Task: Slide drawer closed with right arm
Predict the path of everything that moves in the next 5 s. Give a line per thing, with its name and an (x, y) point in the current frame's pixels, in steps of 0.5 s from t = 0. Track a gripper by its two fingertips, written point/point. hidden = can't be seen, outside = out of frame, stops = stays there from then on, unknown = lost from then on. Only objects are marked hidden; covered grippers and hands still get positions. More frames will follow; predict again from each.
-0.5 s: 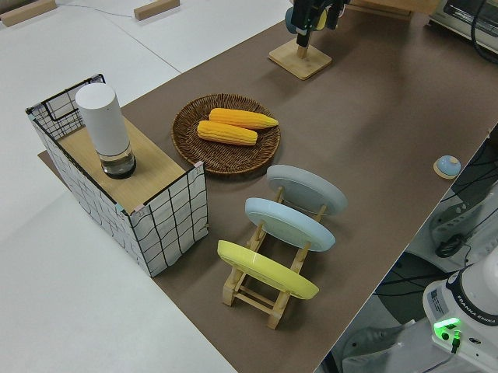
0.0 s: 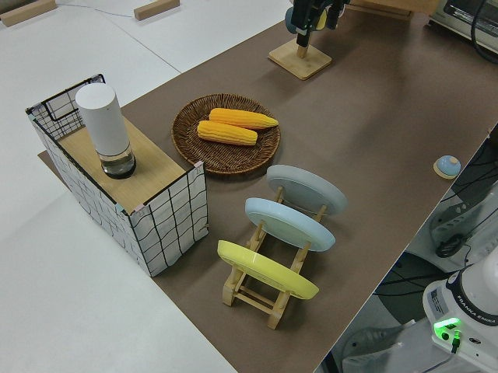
wooden drawer: (406, 4) (406, 4) (406, 4) (406, 4) (406, 4) (406, 4) (406, 4) (406, 4) (409, 3) (413, 3) (417, 2)
robot gripper: outside outside outside outside outside outside outside (397, 5)/(400, 5) (392, 4)/(395, 5) (386, 4)/(389, 4) (381, 3)/(384, 4)

